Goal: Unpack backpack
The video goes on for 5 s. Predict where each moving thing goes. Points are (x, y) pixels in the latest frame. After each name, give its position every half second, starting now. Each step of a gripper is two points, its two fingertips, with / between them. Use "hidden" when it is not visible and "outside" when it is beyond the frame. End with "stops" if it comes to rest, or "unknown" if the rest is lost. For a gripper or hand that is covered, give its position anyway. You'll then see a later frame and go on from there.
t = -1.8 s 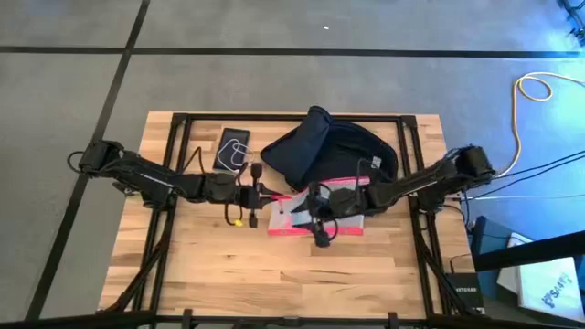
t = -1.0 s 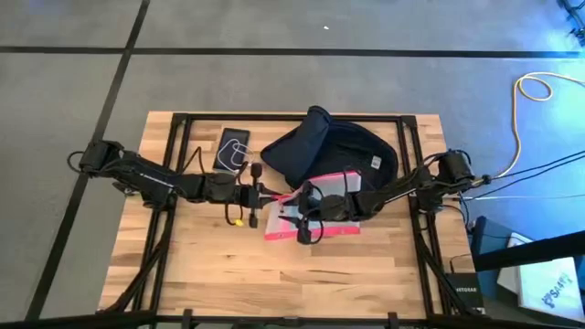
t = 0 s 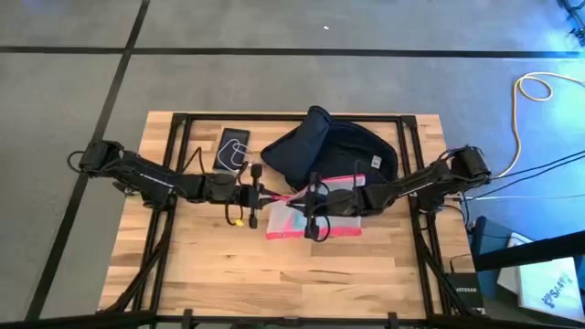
translucent zip pouch with pink trim: (315, 207) (316, 208) (317, 209) (317, 208) (319, 200) (322, 203) (325, 202) (326, 201) (324, 202) (322, 202) (317, 202)
small pink block: (286, 228) (287, 227) (287, 227) (288, 227) (290, 220) (292, 222) (295, 219) (295, 219) (293, 221) (292, 221) (287, 220)
small teal notebook: (311, 216) (312, 215) (313, 215) (314, 215) (314, 207) (316, 209) (320, 207) (321, 207) (319, 207) (317, 208) (313, 208)
right gripper: (287, 202)/(286, 205) (295, 190)/(294, 193) (302, 178)/(301, 181) (310, 166)/(308, 169) (315, 161)/(314, 164) (321, 170)/(319, 172) (336, 172)/(335, 174) (351, 169)/(349, 171) (363, 166)/(361, 168) (370, 165)/(368, 167) (366, 170)/(363, 172)

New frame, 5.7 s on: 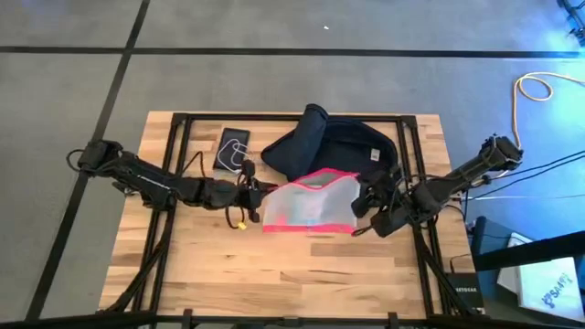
translucent zip pouch with pink trim: (311, 202) (297, 190) (285, 183) (273, 178) (256, 167) (246, 157) (245, 168) (248, 180) (250, 193) (244, 205) (239, 222)
small pink block: (282, 219) hidden hidden hidden hidden hidden hidden hidden hidden (257, 226) (256, 225)
small teal notebook: (307, 209) (296, 188) hidden hidden hidden hidden hidden hidden hidden (260, 198) (260, 202)
left gripper: (279, 186)/(277, 188) (267, 169)/(266, 172) (262, 159)/(261, 162) (259, 151)/(259, 154) (258, 145)/(258, 148) (260, 144)/(260, 147) (269, 161)/(269, 163) (269, 178)/(268, 180) (269, 195)/(268, 196) (270, 194)/(271, 204) (263, 183)/(269, 198)
right gripper: (360, 175)/(356, 178) (336, 177)/(332, 180) (320, 176)/(317, 180) (305, 175)/(304, 179) (300, 183)/(298, 187) (297, 183)/(295, 186) (294, 180)/(292, 184) (294, 188)/(292, 192) (293, 196)/(292, 200) (292, 199)/(288, 208) (292, 212)/(290, 225)

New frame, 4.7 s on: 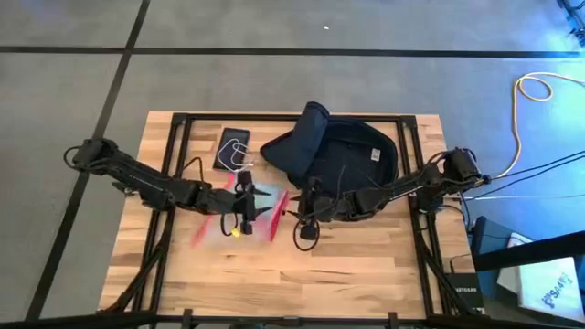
translucent zip pouch with pink trim: (240, 213) (239, 228) (238, 228) (241, 228) (245, 227) (247, 226) (248, 226) (250, 225) (255, 232) (266, 261) (266, 261)
small pink block: (257, 226) (255, 225) (255, 225) (259, 226) (266, 226) (270, 226) (271, 225) (276, 224) (287, 222) (283, 223) (264, 196)
small teal notebook: (260, 198) (260, 204) (259, 204) (262, 204) (266, 205) (268, 204) (269, 204) (270, 203) (274, 209) (291, 240) (291, 241)
left gripper: (271, 194)/(272, 207) (258, 176)/(266, 192) (241, 177)/(248, 190) (237, 181)/(244, 193) (244, 188)/(251, 203) (247, 191)/(254, 205) (248, 191)/(256, 205) (249, 190)/(257, 205) (252, 196)/(258, 211) (266, 225)/(264, 241) (256, 215)/(257, 231)
right gripper: (290, 199)/(285, 211) (293, 220)/(292, 234) (278, 224)/(279, 237) (269, 226)/(271, 239) (264, 223)/(265, 235) (264, 220)/(265, 233) (266, 220)/(267, 231) (272, 218)/(273, 229) (284, 217)/(288, 228) (281, 217)/(286, 228) (263, 190)/(266, 202)

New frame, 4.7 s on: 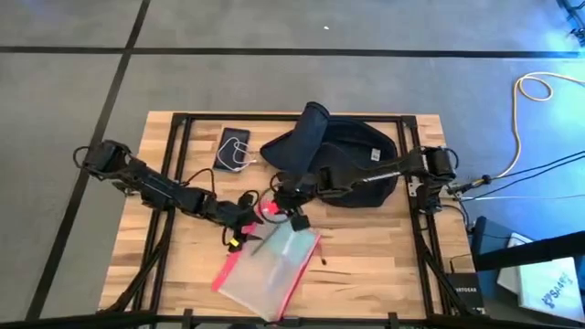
small pink block: (270, 207) (260, 189) (250, 171) stops
left gripper: (264, 223)/(262, 239) (251, 209)/(253, 225) (238, 196)/(243, 210) (238, 196)/(244, 210) (240, 195)/(247, 209) (242, 199)/(248, 213) (245, 206)/(248, 219) (247, 215)/(248, 230) (249, 219)/(251, 233) (248, 218)/(249, 234) (251, 210)/(253, 227)
right gripper: (269, 201)/(273, 213) (259, 183)/(262, 195) (249, 165)/(250, 177) (249, 165)/(250, 178) (250, 164)/(251, 183) (263, 193)/(265, 210) (281, 222)/(283, 239) (300, 237)/(302, 258) (303, 253)/(306, 273) (309, 264)/(310, 283) (303, 260)/(303, 281)

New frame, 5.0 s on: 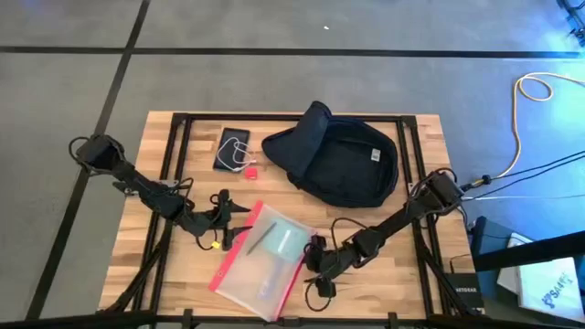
translucent zip pouch with pink trim: (262, 261) (261, 249) stops
small teal notebook: (286, 240) (273, 223) stops
dark gray pen: (261, 239) (250, 229) stops
right gripper: (303, 260)/(303, 281) (295, 232)/(296, 250) stops

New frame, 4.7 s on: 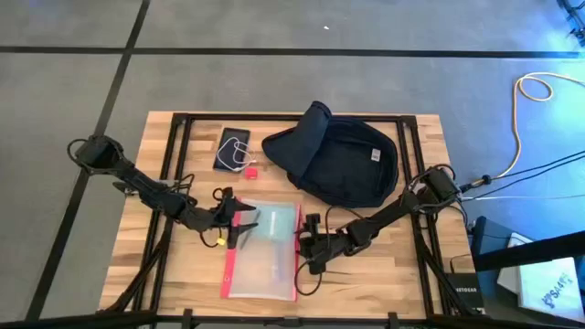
translucent zip pouch with pink trim: (261, 249) (261, 249) (262, 250) (264, 250) (266, 251) (267, 251) (271, 247) stops
small teal notebook: (273, 223) (273, 223) (274, 223) (276, 224) (279, 226) (280, 227) (281, 226) (286, 227) (301, 233) (312, 230) (322, 229)
left gripper: (257, 208)/(259, 224) (252, 217)/(253, 233) (249, 224)/(248, 240) stops
right gripper: (294, 232)/(296, 252) (294, 232)/(296, 252) (294, 233)/(296, 253) (293, 235)/(295, 256) (292, 237)/(293, 259) (287, 239)/(288, 261) (277, 224)/(279, 245) (281, 230)/(282, 240) (297, 242)/(298, 248) (309, 243)/(310, 248) (318, 243)/(319, 248)

